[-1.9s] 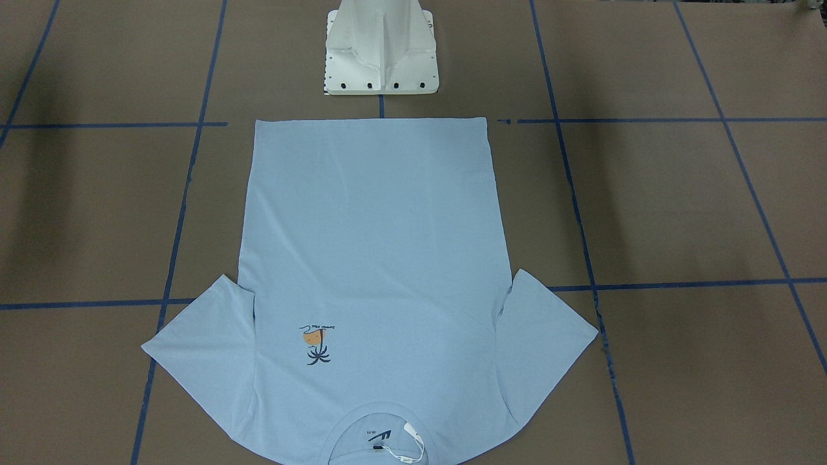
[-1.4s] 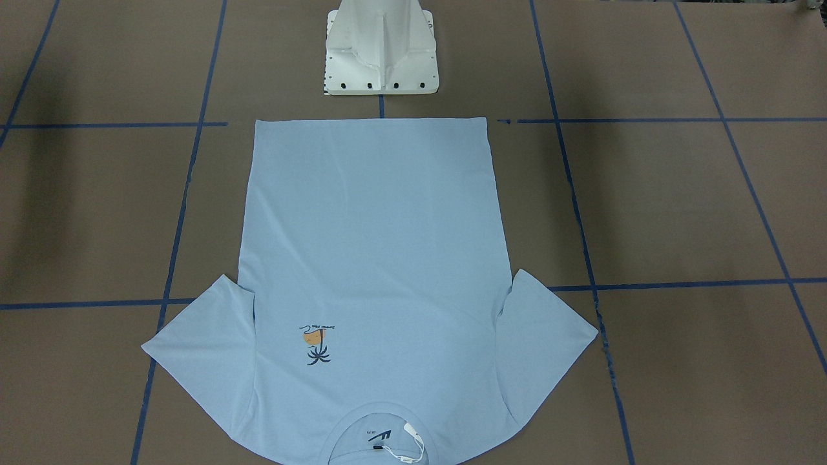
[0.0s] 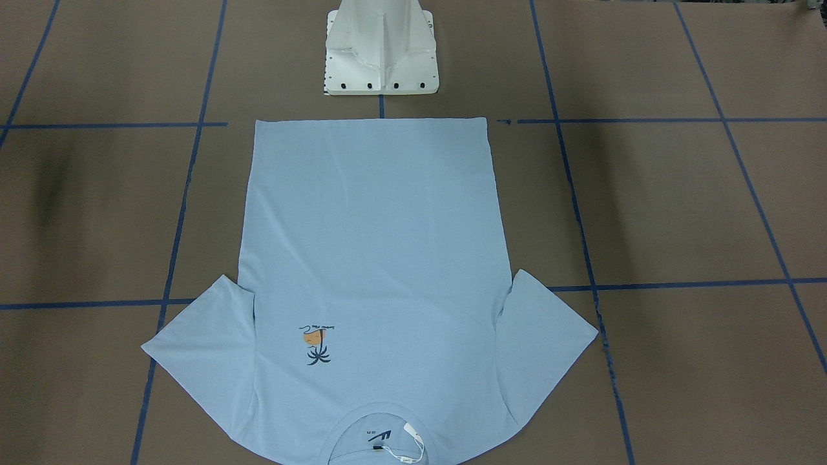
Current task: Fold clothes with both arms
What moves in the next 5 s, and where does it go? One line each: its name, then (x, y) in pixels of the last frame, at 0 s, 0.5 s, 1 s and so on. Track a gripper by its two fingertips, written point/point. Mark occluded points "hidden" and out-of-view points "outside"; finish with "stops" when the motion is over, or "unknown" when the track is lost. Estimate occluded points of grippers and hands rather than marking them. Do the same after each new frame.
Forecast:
robot's right gripper: outside (61, 316)/(14, 321) (140, 343)/(107, 347) (157, 348)/(127, 351) (158, 352)/(134, 354) (154, 353)/(153, 353) (179, 345)/(178, 345) (239, 337)/(239, 337) (277, 348)/(277, 348) (282, 348)/(282, 347) (289, 346)/(287, 346)

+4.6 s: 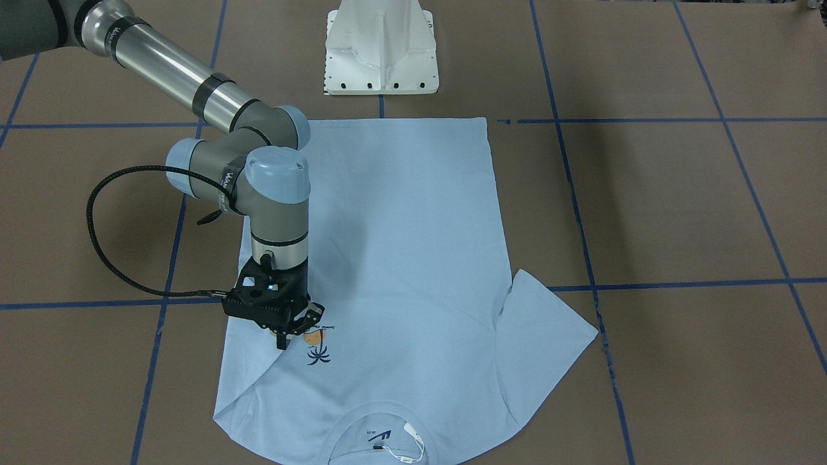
robot's left gripper: outside outside outside (825, 261)/(769, 244) (696, 315)/(662, 310) (619, 329)/(589, 329) (608, 337)/(583, 338) (603, 338)/(581, 339) (599, 337)/(579, 337) (584, 336)/(583, 336) (542, 330)/(541, 330)
robot's right gripper: (284, 347)/(283, 347) (299, 349)/(285, 347) (302, 361)/(248, 359) (177, 354)/(110, 364) (57, 334)/outside (40, 332)/outside stops

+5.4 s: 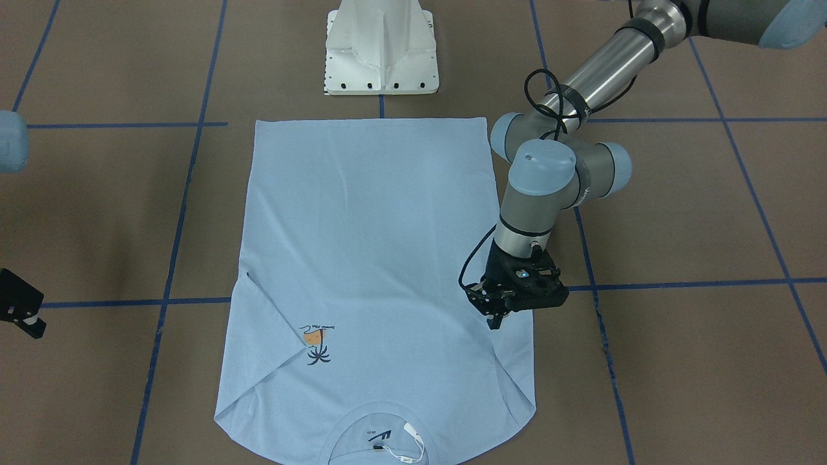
robot's left gripper: (495, 325)/(495, 325) (474, 333)/(473, 333) (468, 336)/(468, 336) (465, 335)/(464, 335) (475, 330)/(452, 332) (499, 299)/(452, 297) (517, 221)/(473, 210) (513, 152)/(479, 145) (497, 125)/(471, 123) (493, 125)/(472, 125) (489, 127)/(471, 127)
robot's right gripper: (38, 333)/outside (40, 333)/outside (41, 332)/outside (44, 332)/outside (74, 323)/(5, 341) (178, 265)/(122, 272) (234, 171)/(190, 170) (262, 124)/(226, 121) (268, 115)/(233, 113) stops

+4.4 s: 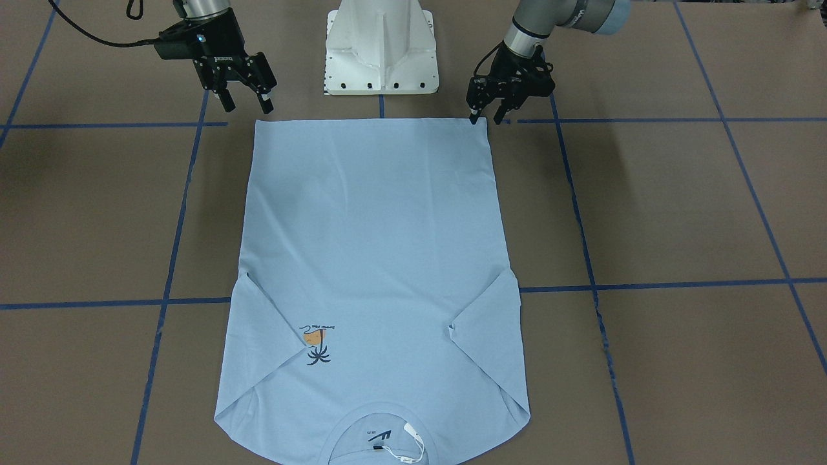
light blue T-shirt: (375, 304) (375, 304) (375, 304) (375, 304) (375, 304) (375, 304) (375, 304) (375, 303) (374, 301) (373, 298) (372, 283)
robot's left gripper: (494, 125)/(471, 124) (491, 126)/(472, 126) (483, 128)/(467, 128) (475, 128)/(470, 128) (471, 126)/(471, 126) (473, 131)/(472, 130) (474, 133)/(474, 133) (475, 133)/(474, 133) (476, 134)/(475, 134) (475, 132)/(475, 132) (485, 105)/(485, 105)
robot's right gripper: (269, 114)/(233, 113) (269, 114)/(234, 113) (269, 114)/(234, 113) (269, 114)/(234, 113) (269, 118)/(239, 115) (267, 118)/(241, 113) (264, 123)/(245, 118) (269, 127)/(251, 123) (270, 129)/(257, 126) (263, 122)/(263, 122) (254, 67)/(253, 66)

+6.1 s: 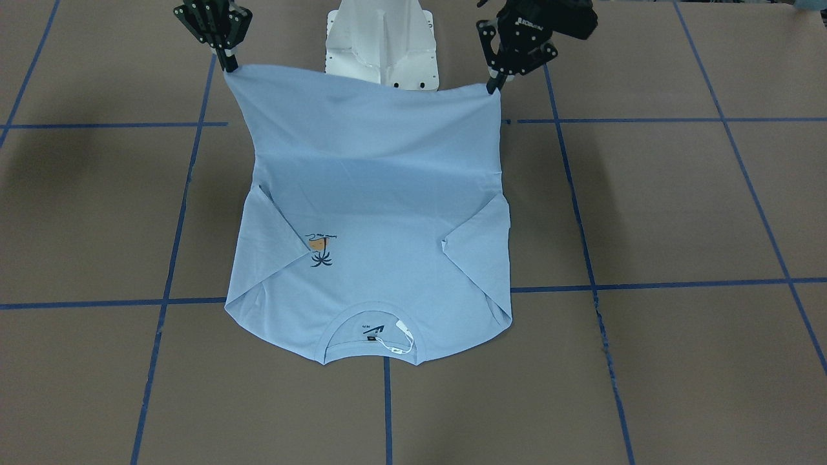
light blue T-shirt: (372, 220) (373, 237) (374, 255) (375, 268) (376, 271) (376, 271) (376, 271) (376, 271) (376, 271) (381, 272) (397, 273)
robot's left gripper: (489, 89)/(488, 89) (524, 170)/(523, 170) (514, 246)/(513, 246) (512, 307)/(511, 307) (507, 331)/(507, 331) (520, 327)/(500, 325) (538, 263)/(492, 254) (525, 222)/(488, 216) (524, 216)/(495, 211) (510, 208)/(489, 205) (501, 207)/(500, 207)
robot's right gripper: (232, 70)/(231, 70) (234, 151)/(233, 150) (220, 227)/(219, 226) (229, 288)/(229, 287) (225, 300)/(225, 300) (239, 304)/(216, 295) (257, 303)/(206, 291) stops

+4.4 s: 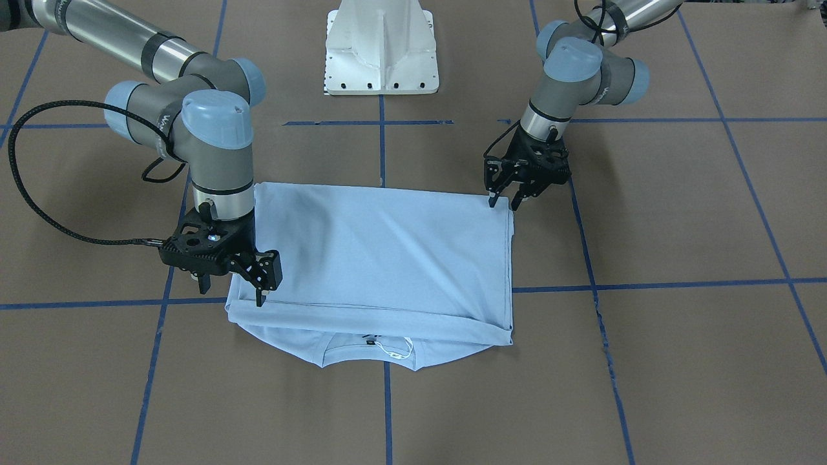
light blue T-shirt: (376, 271) (392, 273) (408, 274) (433, 290) (467, 317) (488, 333) stops
robot's left gripper: (513, 210)/(491, 207) (501, 207)/(496, 207) (518, 211)/(517, 211) (585, 276)/(584, 276) (621, 380)/(621, 380) (637, 399)/(622, 397) (651, 376)/(595, 365) stops
robot's right gripper: (259, 304)/(208, 292) (259, 304)/(208, 292) (259, 304)/(208, 292) (262, 303)/(211, 292) (267, 300)/(216, 289) (297, 289)/(248, 277) (364, 286)/(324, 275) (386, 293)/(355, 284) (382, 289)/(355, 282) (377, 289)/(357, 283) (368, 287)/(367, 286)

